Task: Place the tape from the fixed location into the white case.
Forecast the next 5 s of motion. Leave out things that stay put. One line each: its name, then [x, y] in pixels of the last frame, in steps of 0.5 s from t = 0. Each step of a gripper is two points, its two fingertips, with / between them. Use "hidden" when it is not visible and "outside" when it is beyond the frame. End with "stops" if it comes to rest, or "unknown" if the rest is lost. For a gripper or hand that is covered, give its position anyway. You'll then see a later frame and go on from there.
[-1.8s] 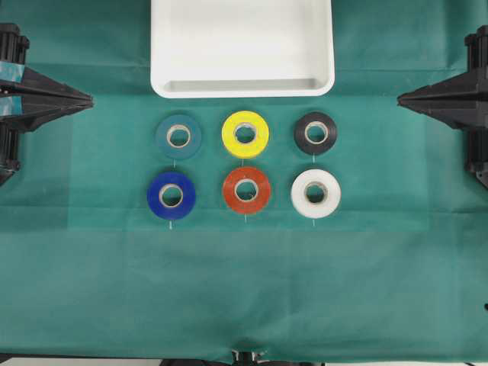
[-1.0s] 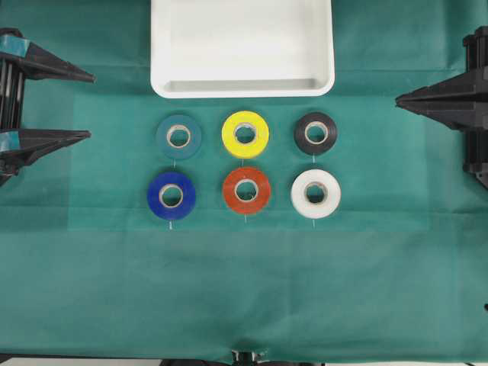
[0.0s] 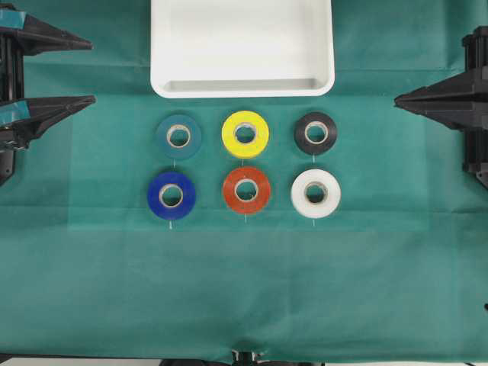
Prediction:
left gripper: [93, 46]/[95, 99] [114, 44]/[117, 98] [158, 41]/[161, 94] [227, 34]/[232, 87] [264, 31]/[269, 85] [261, 37]/[267, 90] [252, 43]/[259, 95] [234, 52]/[245, 101] [233, 58]/[246, 107] [236, 61]/[251, 109] [238, 66]/[261, 105]

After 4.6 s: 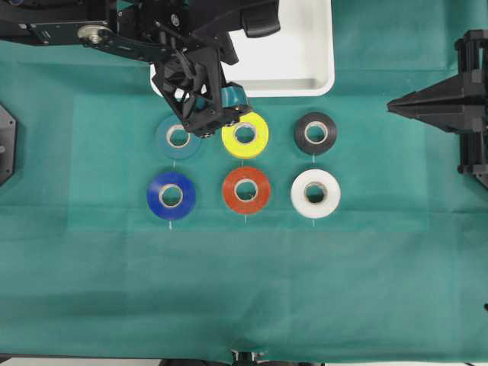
left gripper: [237, 62]/[252, 109] [241, 68]/[264, 106] [250, 78]/[276, 113] [245, 84]/[274, 120] [241, 99]/[274, 134] [241, 112]/[276, 146] [242, 122]/[276, 155] [243, 127]/[278, 160] [245, 130]/[275, 157] [250, 139]/[261, 149] [249, 139]/[259, 149]

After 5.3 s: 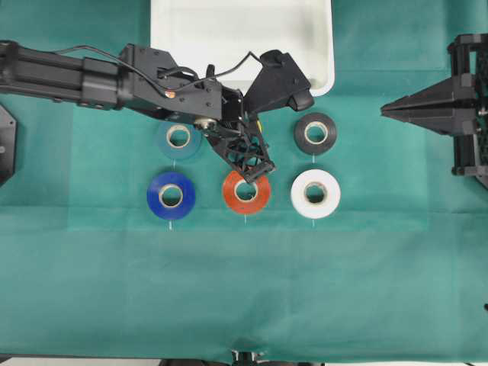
yellow tape roll: [239, 133] [238, 117] [236, 101] [234, 89] [233, 87] [230, 63] [228, 39] hidden hidden hidden hidden
left gripper: [248, 140]/[258, 149] [247, 124]/[257, 133] [246, 108]/[257, 119] [245, 97]/[256, 108] [243, 95]/[255, 106] [241, 70]/[252, 80] [239, 45]/[250, 55] [236, 0]/[246, 9] [237, 2]/[248, 12] [234, 9]/[245, 19] [235, 18]/[246, 28]

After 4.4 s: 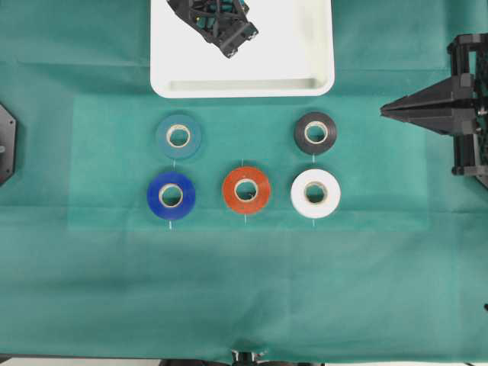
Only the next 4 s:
left gripper: [234, 8]/[245, 18] [235, 16]/[246, 26] [236, 25]/[247, 35] [236, 31]/[247, 40] [229, 21]/[253, 45] [225, 10]/[259, 44] [223, 5]/[258, 38] [220, 0]/[255, 32] [220, 0]/[254, 32]

